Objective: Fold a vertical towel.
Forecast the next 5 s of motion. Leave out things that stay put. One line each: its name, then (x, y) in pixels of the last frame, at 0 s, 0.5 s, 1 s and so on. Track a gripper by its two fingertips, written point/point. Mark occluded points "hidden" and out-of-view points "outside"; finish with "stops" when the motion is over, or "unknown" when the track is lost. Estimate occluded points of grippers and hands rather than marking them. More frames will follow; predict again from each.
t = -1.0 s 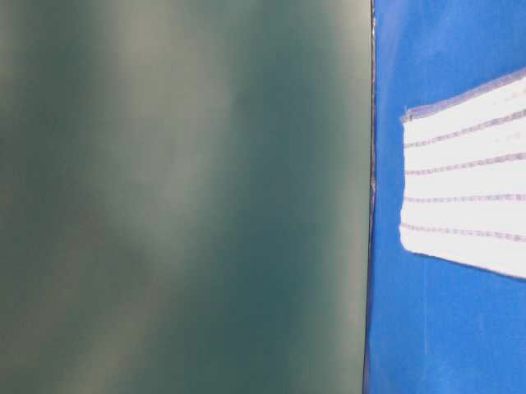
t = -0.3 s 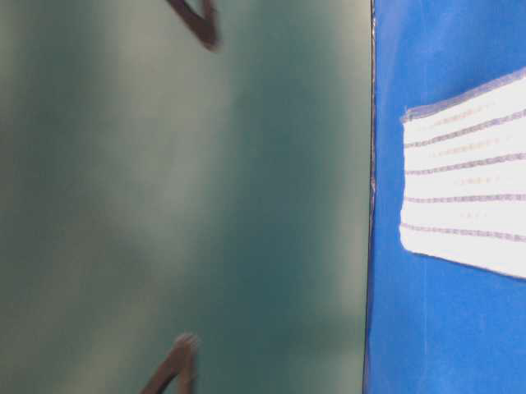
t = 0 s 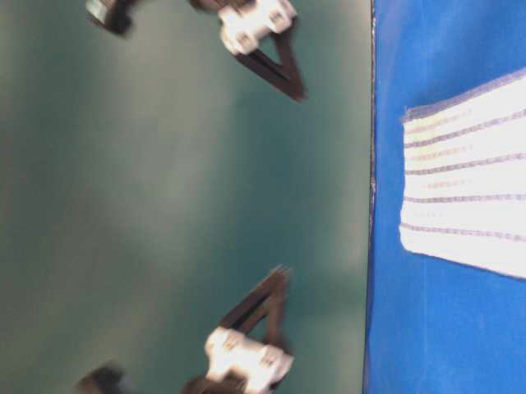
white towel with blue stripes: (468, 177) (468, 177) (468, 177) (464, 176) (454, 175) (441, 172) (428, 169) (440, 163) (474, 157) (488, 154) (486, 159)
left gripper: (279, 268)/(288, 270) (372, 237)/(381, 240) (408, 225)/(416, 229) (396, 228)/(403, 231) (373, 229)/(380, 231) (354, 230)/(361, 233) (335, 232)/(343, 235) (385, 236)/(393, 239) (478, 236)/(486, 239) (507, 232)/(524, 238) (451, 238)/(482, 252)
right gripper: (298, 100)/(305, 98) (378, 119)/(385, 115) (407, 129)/(413, 124) (393, 129)/(399, 125) (362, 128)/(368, 124) (331, 121)/(337, 117) (299, 114)/(306, 109) (339, 92)/(346, 86) (441, 71)/(448, 65) (480, 66)/(490, 58) (427, 59)/(448, 35)

